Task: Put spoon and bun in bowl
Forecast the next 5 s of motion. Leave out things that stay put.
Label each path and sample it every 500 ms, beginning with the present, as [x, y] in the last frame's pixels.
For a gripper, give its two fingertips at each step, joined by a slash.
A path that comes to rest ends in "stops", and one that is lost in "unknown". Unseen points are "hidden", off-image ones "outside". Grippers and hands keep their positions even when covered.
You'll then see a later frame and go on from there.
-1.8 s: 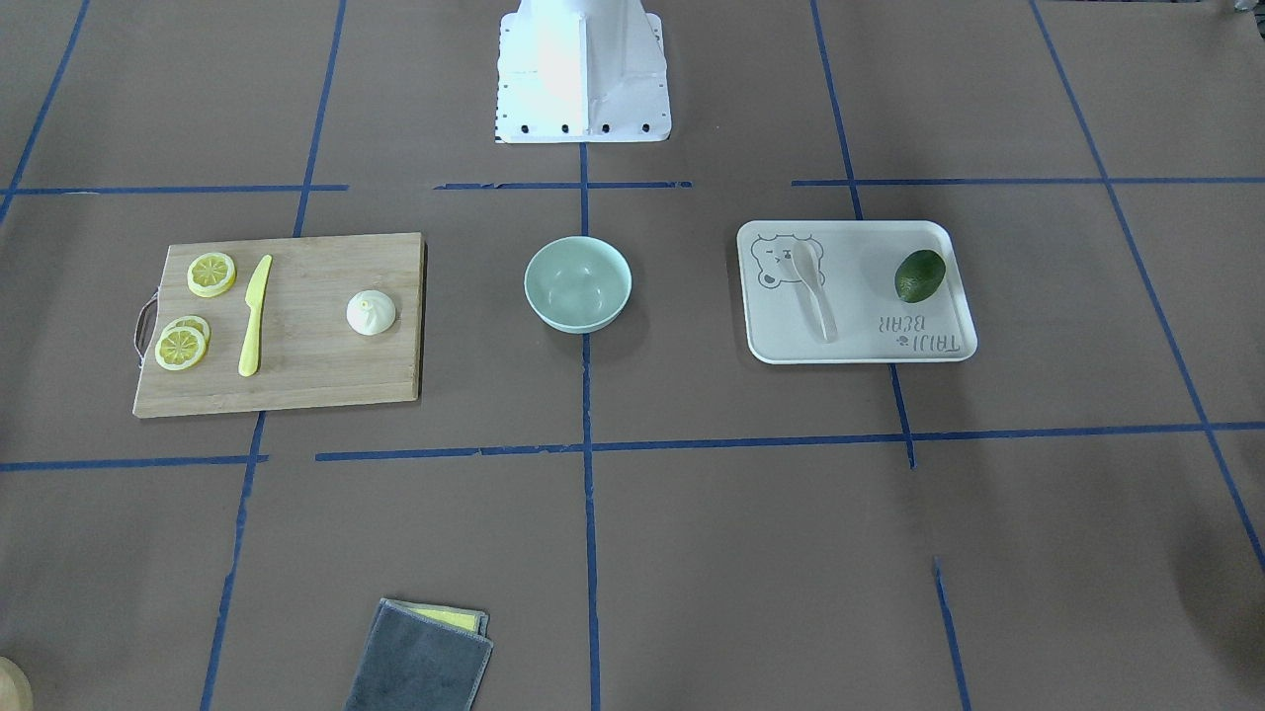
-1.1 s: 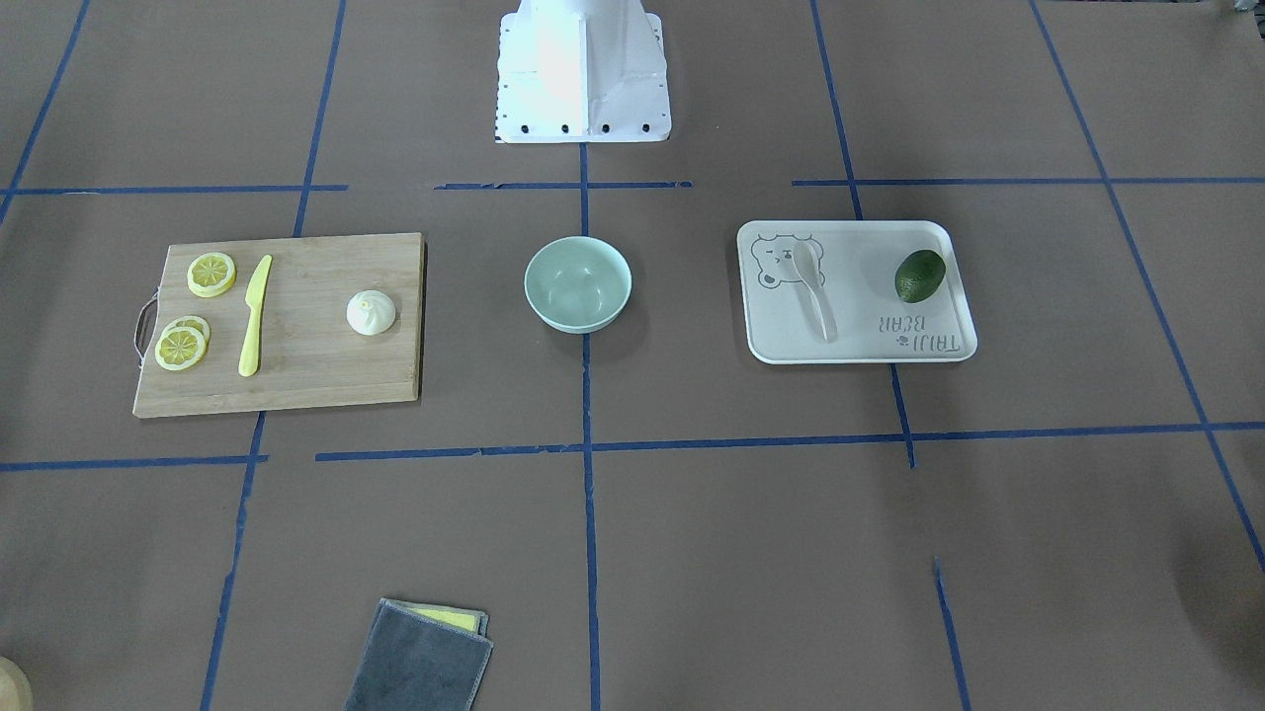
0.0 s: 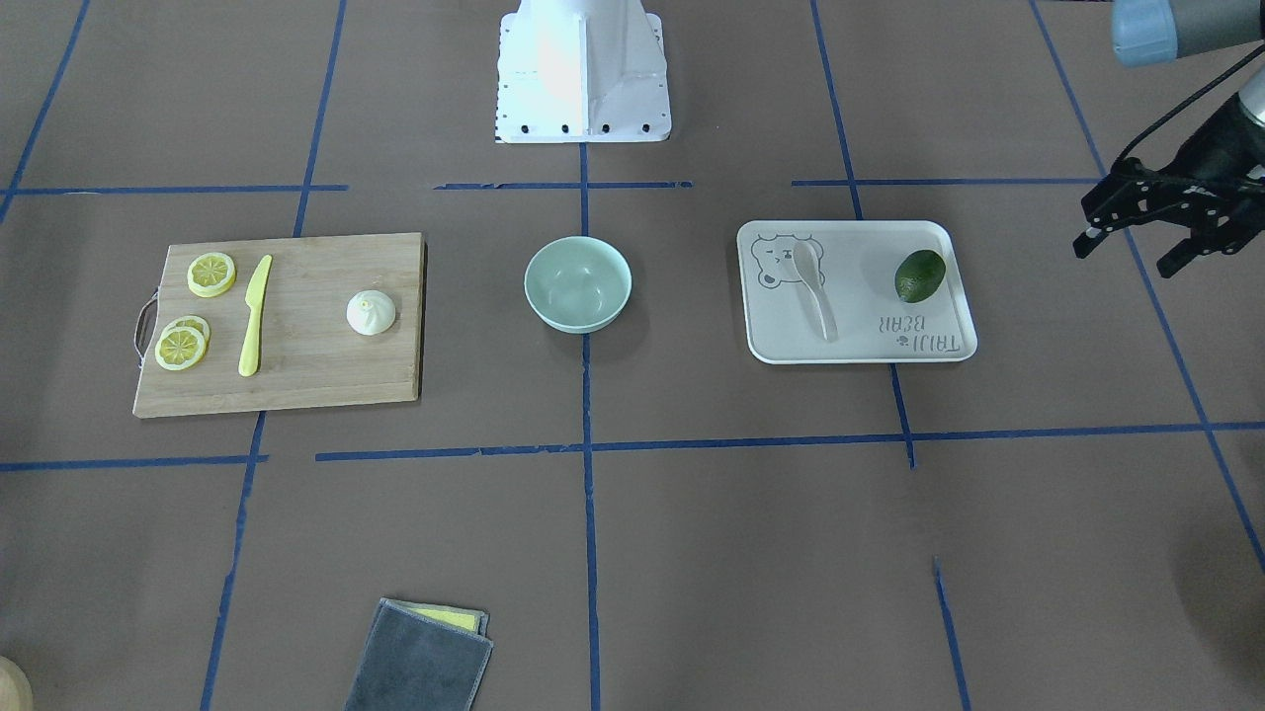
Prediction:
white spoon: [812, 286] [812, 286] [812, 286] [812, 286] [812, 286] [812, 286] [812, 286] [812, 286] [809, 285] [780, 277] [752, 271]
robot's left gripper: [1163, 272]/[1084, 254] [1041, 285]/[968, 275] [944, 289]/[875, 286] [871, 303]/[807, 307] [855, 310]/[798, 317] [845, 310]/[799, 316] [833, 306]/[797, 311] [822, 307]/[808, 309] [821, 298]/[811, 299] [783, 284]/[772, 285] [737, 281]/[725, 282]
robot's right gripper: outside outside outside [149, 352]/[78, 352] [232, 340]/[164, 339] [271, 334]/[204, 333] [287, 332]/[219, 331] [290, 331]/[222, 330] [311, 330]/[243, 330] [351, 324]/[283, 326] [405, 312]/[337, 313]

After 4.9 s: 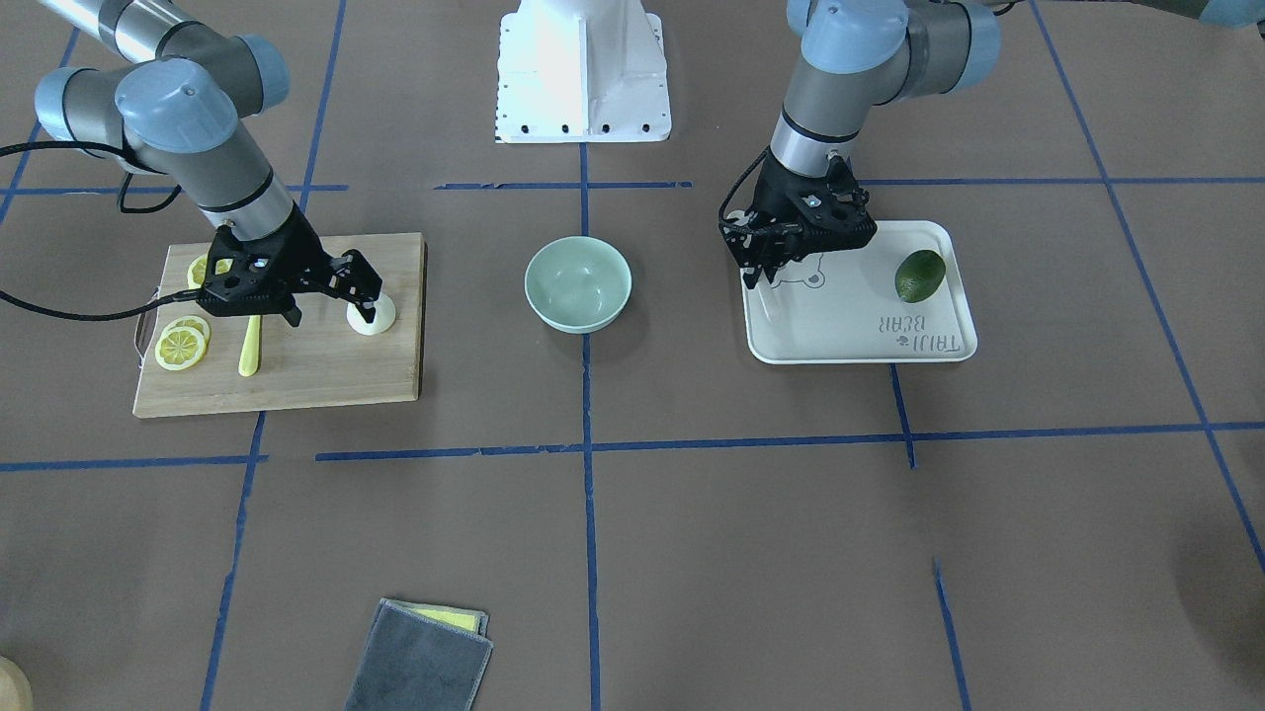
white spoon: [757, 271] [735, 274] [713, 278] [686, 283] [646, 293] [606, 303] [595, 306] stops
round white bun: [370, 312] [369, 313] [368, 314] [366, 314] [362, 316] [358, 318] [379, 315] [404, 311] [459, 298] [536, 277] [552, 271]
robot's left gripper: [746, 282]/[734, 284] [720, 279]/[708, 280] [716, 280]/[704, 282] [691, 292]/[680, 294] [629, 323]/[618, 325] [602, 310]/[591, 312] [593, 297]/[581, 299] [647, 305]/[586, 313] [748, 305]/[675, 311] [894, 319]/[810, 322] [1023, 340]/[929, 342]
robot's right gripper: [393, 315]/[325, 317] [413, 308]/[344, 308] [406, 308]/[339, 306] [382, 311]/[361, 311] [374, 309]/[364, 309] [368, 313]/[359, 313] [376, 313]/[367, 313] [402, 309]/[394, 309] [486, 287]/[478, 288] [553, 274]/[546, 275] [608, 269]/[568, 274]

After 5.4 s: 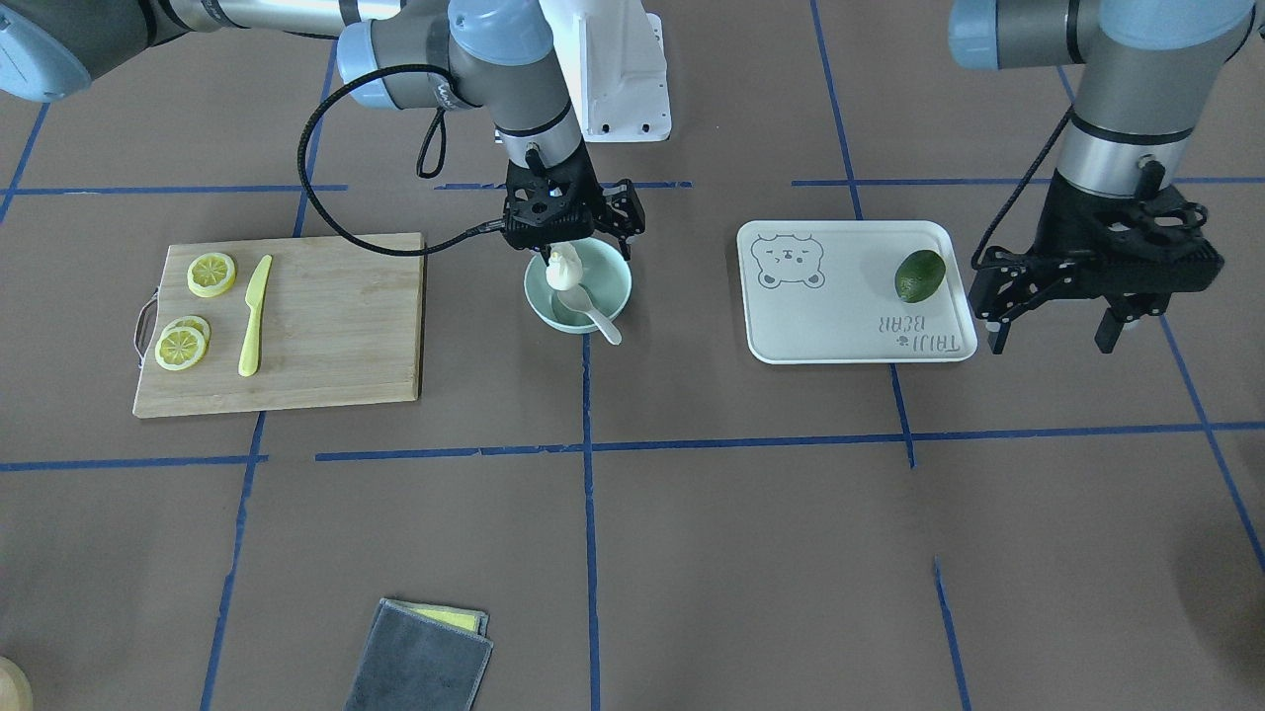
robot's left gripper: [1102, 349]/[1002, 349] outside/[1163, 337] outside/[1260, 334] outside outside outside outside outside outside outside outside
robot's right gripper: [626, 259]/[556, 268] [625, 260]/[556, 268] [603, 268]/[533, 275] [471, 272]/[392, 283] [266, 301]/[176, 317] [65, 297]/outside outside outside outside stops

